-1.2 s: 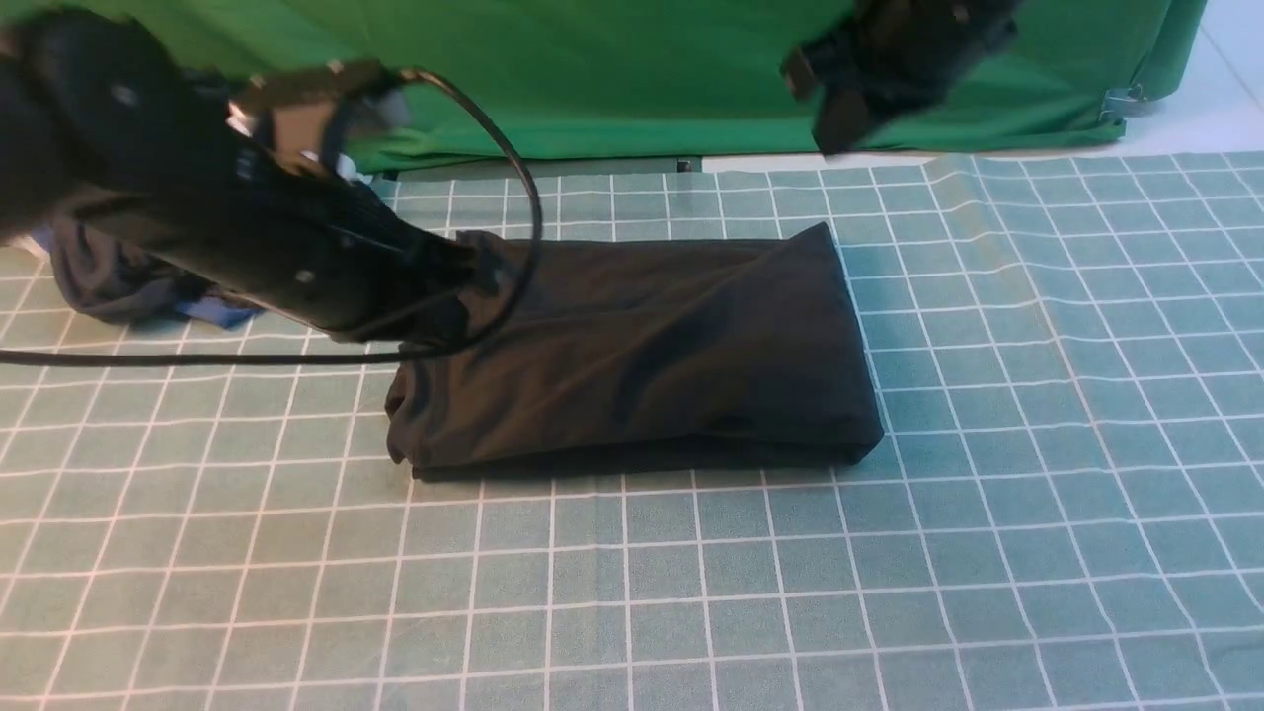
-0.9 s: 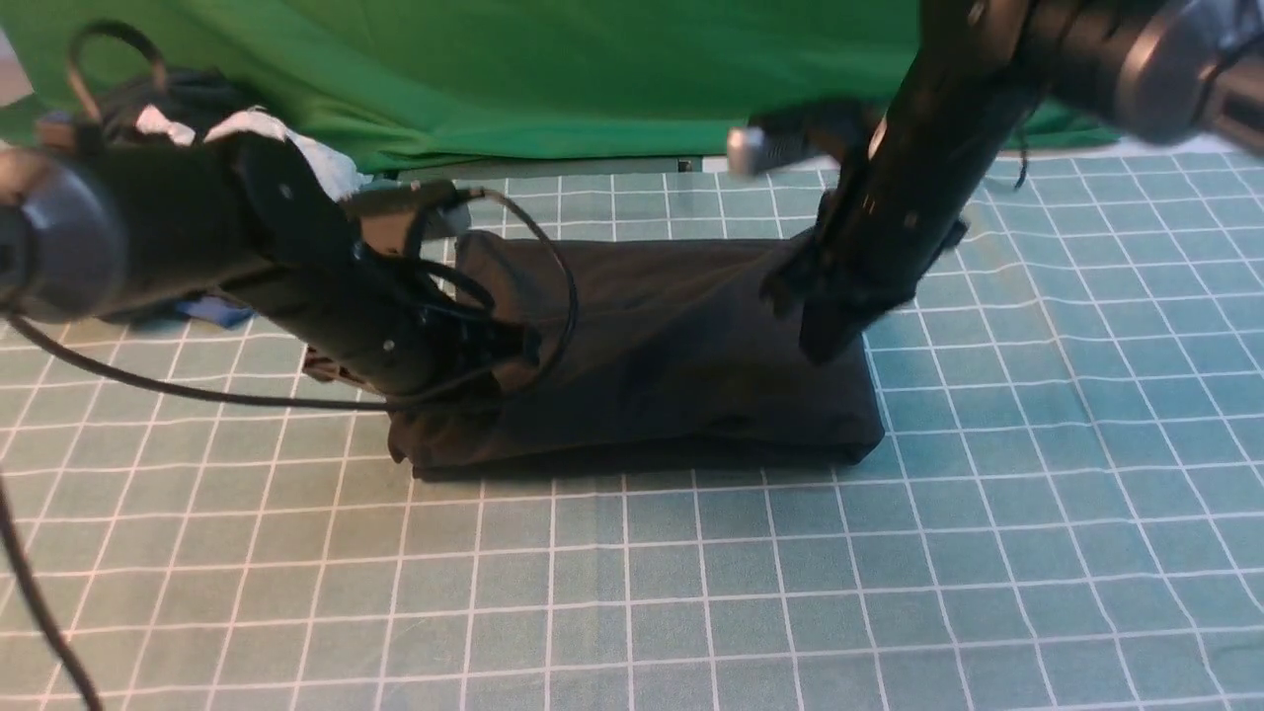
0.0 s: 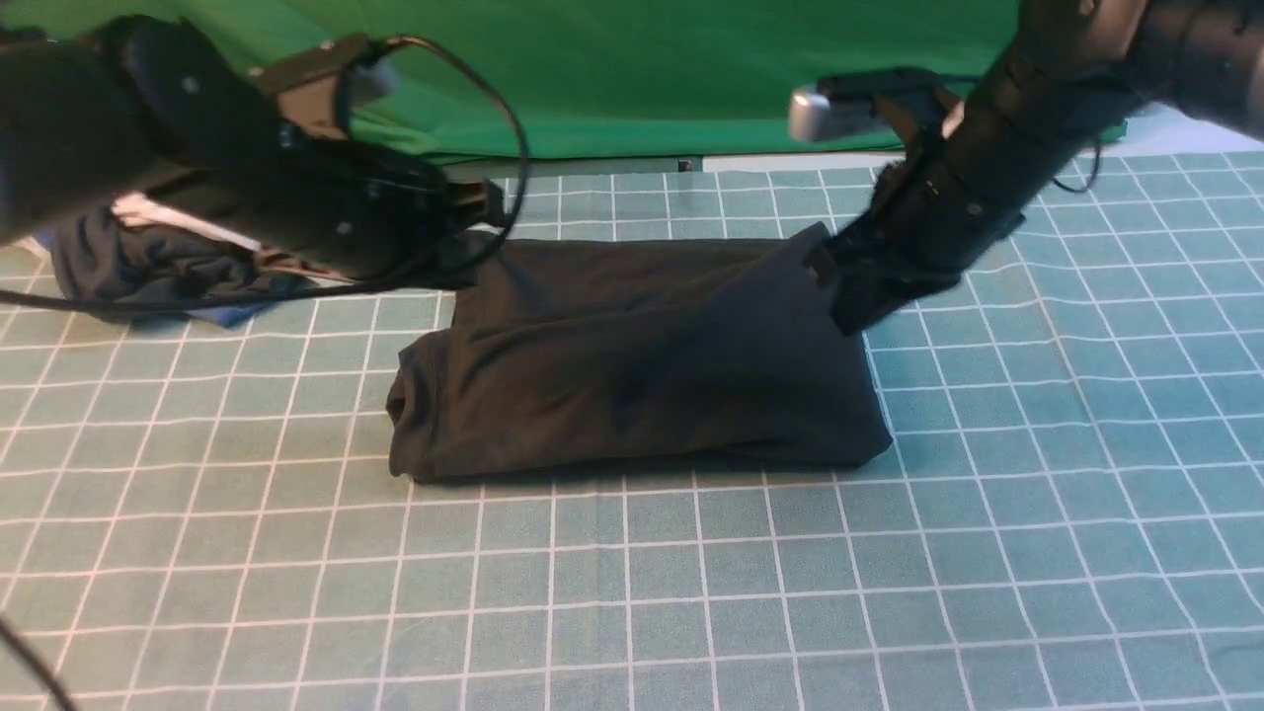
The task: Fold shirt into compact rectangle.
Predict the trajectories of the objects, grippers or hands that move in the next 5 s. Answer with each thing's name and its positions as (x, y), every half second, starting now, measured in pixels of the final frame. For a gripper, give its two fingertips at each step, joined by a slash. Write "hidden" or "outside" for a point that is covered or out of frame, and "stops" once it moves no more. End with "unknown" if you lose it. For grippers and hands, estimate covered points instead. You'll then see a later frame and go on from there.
dark folded shirt: (648, 359) (627, 353) (600, 346) (600, 346) (600, 346) (604, 348) (686, 379) (739, 399) stops
robot's left gripper: (472, 276)/(474, 276) (591, 387)/(593, 386) (562, 299)/(563, 299) (363, 89)/(365, 89) (195, 389)/(197, 389) (186, 449)/(188, 449) (184, 442)/(186, 442) (182, 433)/(184, 433) (189, 465)/(191, 465) (165, 395)/(168, 395) (157, 385)/(160, 385)
robot's right gripper: (782, 325)/(782, 325) (761, 379)/(761, 379) (816, 394)/(816, 394) (868, 171)/(868, 171) (806, 352)/(829, 346) (716, 441)/(766, 440) (879, 473)/(894, 468) (919, 414)/(945, 402) outside outside outside

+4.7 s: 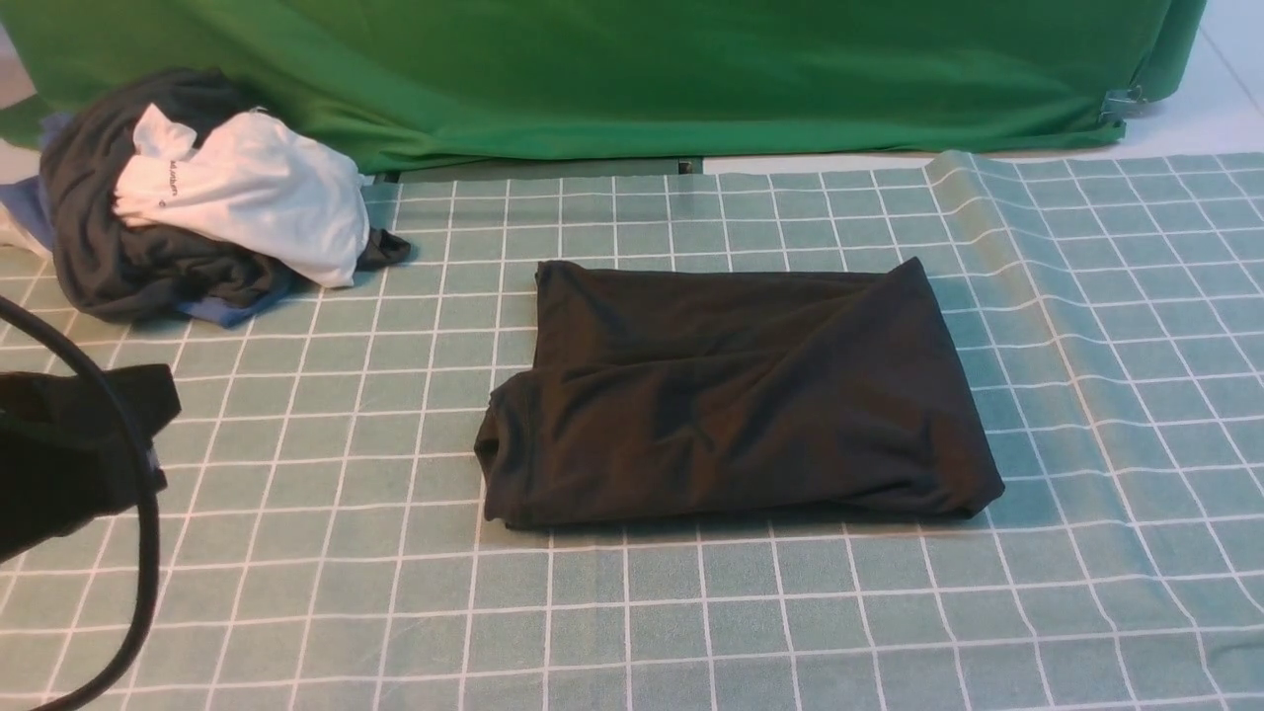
robot's left gripper: (163, 391)/(165, 391) (157, 384)/(159, 384) (83, 368)/(85, 368) outside (51, 599)/(54, 599) (81, 601)/(84, 601) stops

